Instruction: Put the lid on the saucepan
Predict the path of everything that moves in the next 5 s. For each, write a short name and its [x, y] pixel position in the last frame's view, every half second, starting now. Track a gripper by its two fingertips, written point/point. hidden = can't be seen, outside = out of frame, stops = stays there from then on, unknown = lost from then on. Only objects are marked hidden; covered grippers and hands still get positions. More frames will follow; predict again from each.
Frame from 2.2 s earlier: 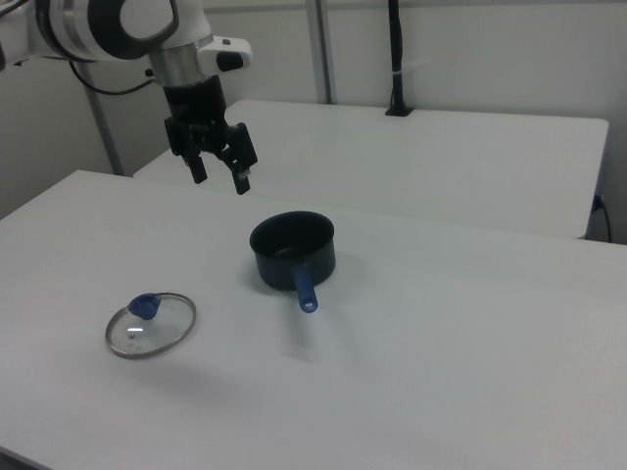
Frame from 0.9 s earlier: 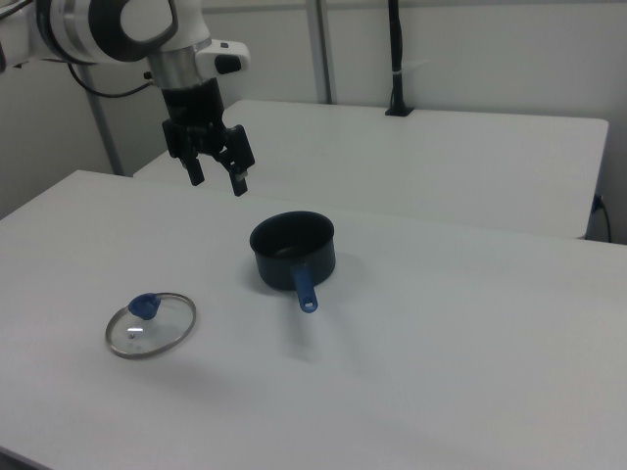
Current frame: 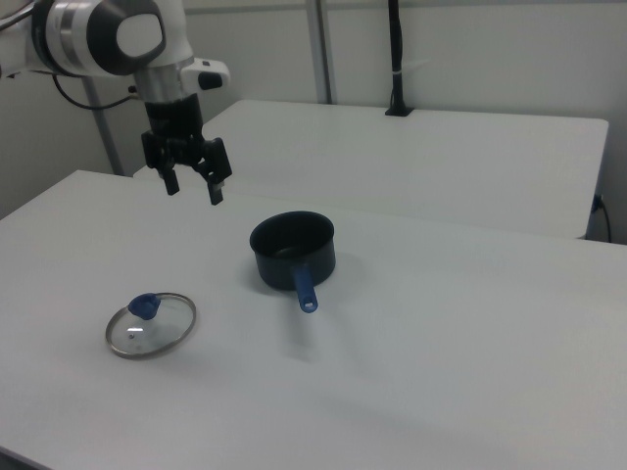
gripper: [219, 202]/[179, 193] [196, 223]/[157, 216] [179, 245]/[141, 239] [159, 277]/[125, 268] [156, 288]/[125, 277] [158, 298]/[130, 286] [164, 307]/[137, 294] [162, 307]/[139, 296] [162, 308]/[139, 295] [156, 304]/[131, 292] [153, 311]/[129, 299]

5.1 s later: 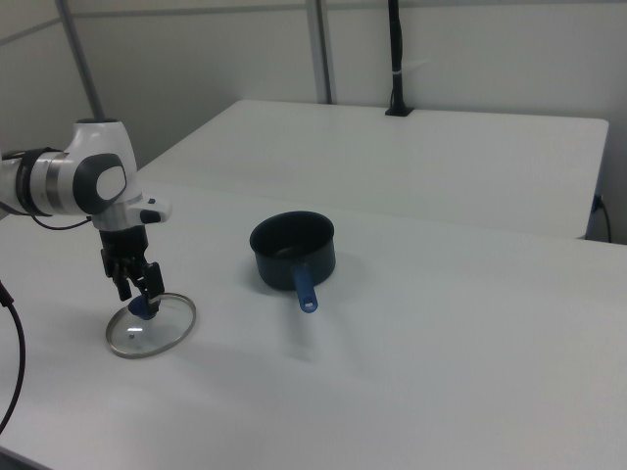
glass lid with blue knob: [151, 324] [151, 324] [152, 315] [153, 294] [155, 272] [177, 256] [210, 242] [243, 229] [257, 226] [271, 224] [283, 224]
gripper: [154, 311]/[129, 299] [157, 314]/[132, 302] [155, 314]/[136, 305] [155, 311]/[136, 301] [150, 278]/[131, 269] [165, 248]/[144, 240] [209, 229]/[190, 218] [245, 223]/[228, 210] [260, 220]/[246, 206] [269, 218]/[259, 202] [279, 222]/[271, 204]

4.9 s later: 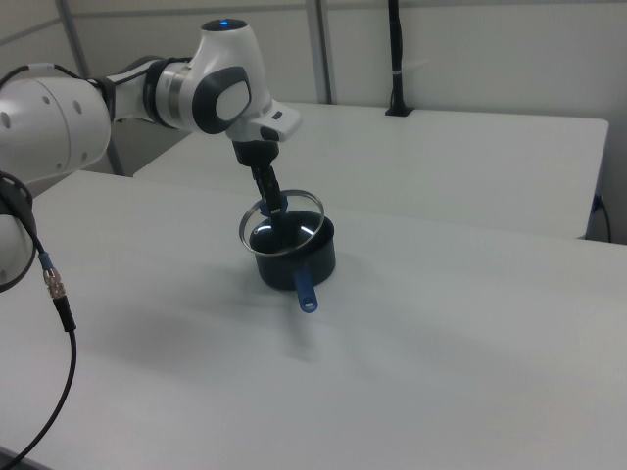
gripper: [278, 220]/[270, 203] [279, 230]/[274, 212] [281, 231]/[278, 213] [283, 231]/[281, 212] [284, 232]/[282, 213] [284, 230]/[283, 211] [284, 226]/[282, 207] [283, 221]/[281, 201] [283, 220]/[281, 200] [284, 226]/[282, 206] [282, 227]/[280, 207]

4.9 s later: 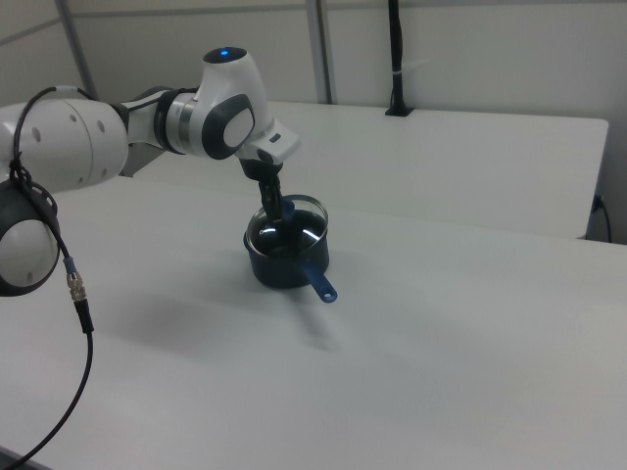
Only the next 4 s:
glass lid with blue knob: [287, 226] [282, 229] [277, 232] [272, 235] [268, 239] [264, 242] stops
dark saucepan with blue handle: [288, 252] [283, 254] [278, 257] [275, 260] [272, 263] stops
gripper: [282, 227]/[280, 207] [280, 228]/[278, 208] [270, 231]/[269, 213] [263, 236]/[262, 219] [260, 239]/[259, 222] [260, 240]/[259, 221] [253, 225]/[246, 202] [222, 198]/[192, 183] [208, 181]/[163, 170]

